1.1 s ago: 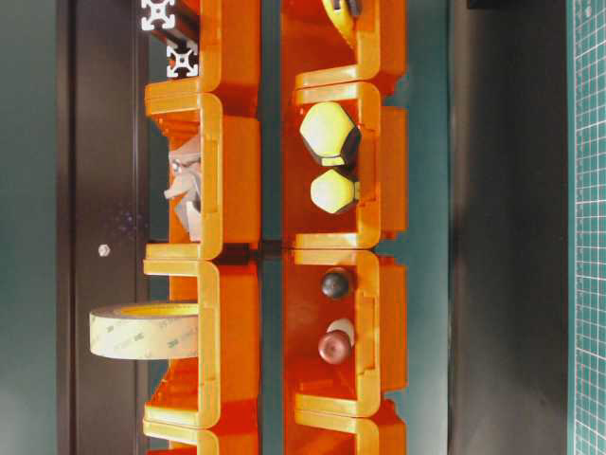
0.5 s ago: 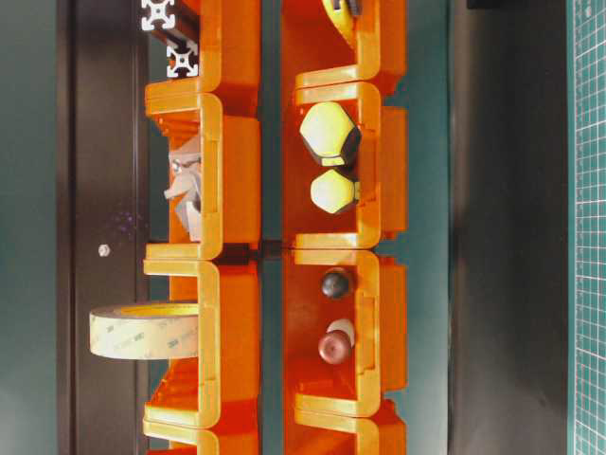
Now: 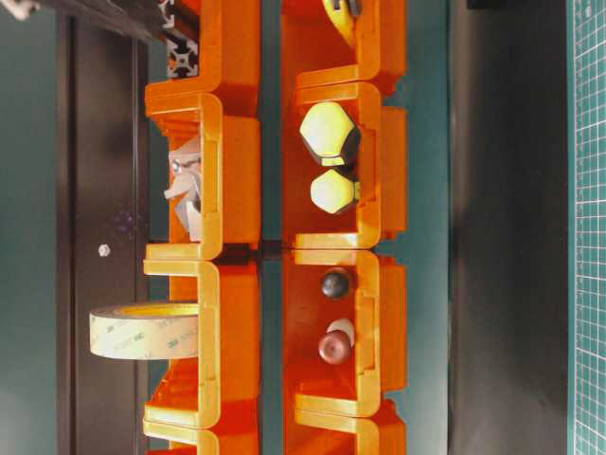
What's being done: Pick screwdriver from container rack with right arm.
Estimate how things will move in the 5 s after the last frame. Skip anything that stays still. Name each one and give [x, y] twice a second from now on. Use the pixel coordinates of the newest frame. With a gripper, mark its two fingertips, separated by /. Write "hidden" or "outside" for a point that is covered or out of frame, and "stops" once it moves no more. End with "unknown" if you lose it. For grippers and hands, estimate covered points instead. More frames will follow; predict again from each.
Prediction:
large yellow and black screwdriver: [330, 136] [330, 136] [330, 136] [330, 136] [330, 136] [332, 136] [326, 132] [277, 111] [245, 89] [217, 51] [206, 29]
black two-finger gripper: [154, 41]/[170, 27] [173, 64]/[189, 50] [204, 87]/[263, 75] [235, 110]/[337, 101] [285, 146]/[388, 137] [305, 157]/[392, 150] [302, 152]/[364, 147] [254, 124]/[309, 123] [215, 101]/[274, 96] outside outside

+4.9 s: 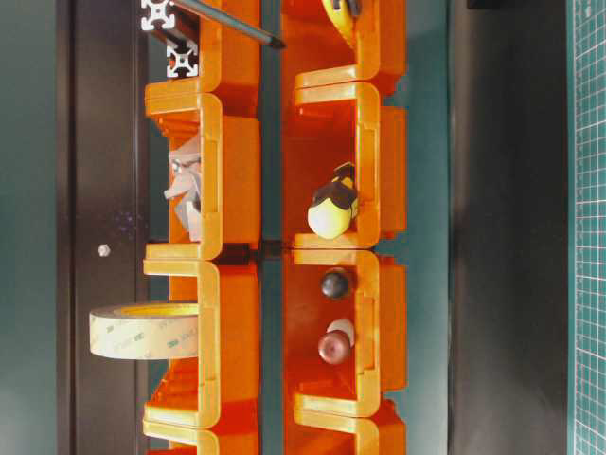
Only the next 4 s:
large yellow and black screwdriver: [223, 19] [127, 79] [468, 128] [507, 199] [546, 269] [578, 326] hidden hidden hidden
black two-finger gripper: outside outside [402, 161]/[551, 90] [448, 166]/[555, 123] [495, 171]/[559, 155] [531, 169]/[560, 174] [523, 136]/[552, 142] [395, 92]/[439, 82] [290, 57]/[346, 34]

